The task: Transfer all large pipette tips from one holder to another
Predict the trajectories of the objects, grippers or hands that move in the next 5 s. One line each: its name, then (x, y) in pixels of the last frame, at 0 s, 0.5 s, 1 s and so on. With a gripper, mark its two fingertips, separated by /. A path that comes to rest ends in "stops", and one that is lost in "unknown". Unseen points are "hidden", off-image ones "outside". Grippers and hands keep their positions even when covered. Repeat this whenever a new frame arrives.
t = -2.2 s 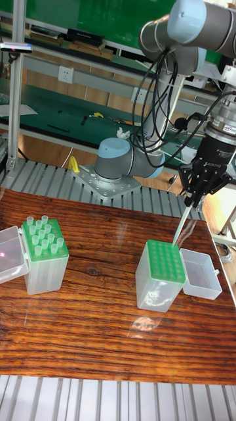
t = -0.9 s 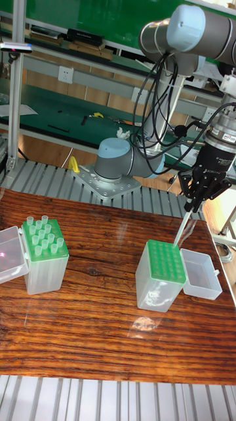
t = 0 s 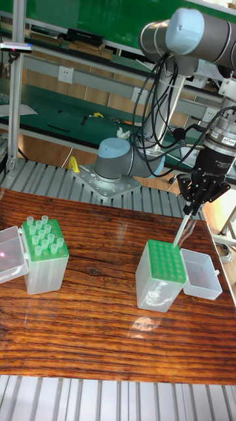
large translucent pipette tip: (181, 233) (179, 236) (173, 248) (167, 259) stops
black two-finger gripper: (186, 213)/(194, 215) (186, 214)/(195, 215) (186, 213)/(197, 215) (183, 212)/(195, 213) (163, 213)/(173, 213) (140, 219)/(150, 216) (128, 225)/(137, 219) (117, 229)/(124, 221) (100, 232)/(105, 223) (85, 235)/(89, 224) (77, 235)/(80, 225)

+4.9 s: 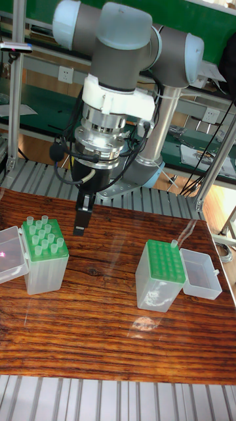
black two-finger gripper: (78, 235)/(81, 225) (73, 235)/(76, 225) (68, 238)/(68, 227) (66, 242)/(63, 229) (66, 244)/(62, 231) (66, 246)/(62, 233) (66, 248)/(61, 235) (65, 248)/(61, 236) (63, 248)/(59, 235) (63, 248)/(59, 236) (62, 247)/(59, 238)

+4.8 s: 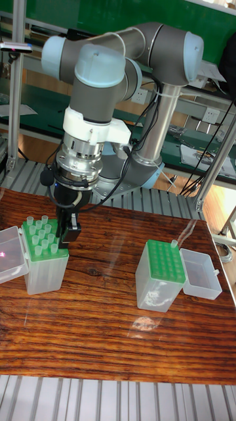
large translucent pipette tip: (57, 260) (57, 260) (57, 257) (58, 252) (59, 247) (61, 241) (63, 233) (65, 226) (69, 222) (73, 218) (87, 220)
black two-finger gripper: (63, 248)/(59, 237) (62, 246)/(60, 239) (62, 242)/(60, 237) (63, 237)/(62, 232) (64, 231)/(63, 226) (66, 225)/(65, 220) (68, 216)/(67, 211) (71, 208)/(69, 203) (74, 203)/(73, 198) (78, 198)/(77, 194) (91, 199)/(92, 196)

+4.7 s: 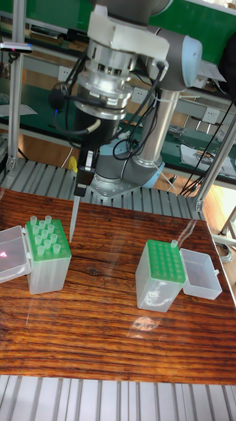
large translucent pipette tip: (74, 216) (96, 223) (117, 229) (131, 230) (142, 228) (152, 226) (169, 226) (191, 227) (190, 229) (188, 230) (186, 232)
black two-finger gripper: (79, 196)/(79, 192) (98, 201)/(101, 199) (117, 207)/(124, 206) (131, 207)/(140, 208) (143, 205)/(151, 206) (155, 204)/(163, 204) (174, 204)/(181, 205) (197, 206)/(205, 207) (195, 208)/(203, 209) (193, 210)/(201, 212) (192, 212)/(200, 214)

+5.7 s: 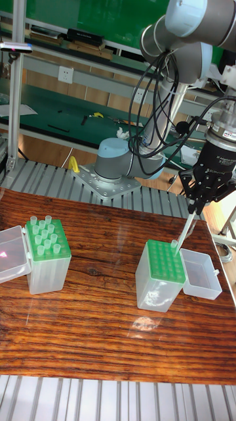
large translucent pipette tip: (185, 233) (184, 233) (184, 234) (184, 234) (184, 236) (184, 237) (178, 249) (172, 261) (169, 268) stops
black two-finger gripper: (191, 213)/(198, 215) (190, 213)/(198, 215) (190, 214)/(197, 215) (190, 215)/(197, 216) (190, 216)/(198, 218) (191, 218)/(198, 219) (184, 218)/(192, 219) (177, 218)/(185, 219) (165, 220)/(174, 220) (126, 229)/(137, 228) (87, 237)/(99, 235)

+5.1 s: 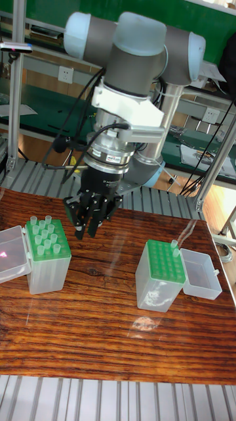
large translucent pipette tip: (54, 266) (54, 266) (54, 266) (54, 266) (54, 266) (54, 266) (54, 266) (54, 266) (56, 261) (58, 255) (60, 251)
black two-finger gripper: (79, 239)/(92, 237) (68, 241)/(80, 239) (58, 243)/(69, 241) (54, 249)/(66, 247) (54, 250)/(67, 247) (54, 251)/(66, 248) (54, 251)/(65, 249) (54, 252)/(64, 250) (57, 246)/(66, 244) (60, 240)/(69, 238) (63, 234)/(71, 233)

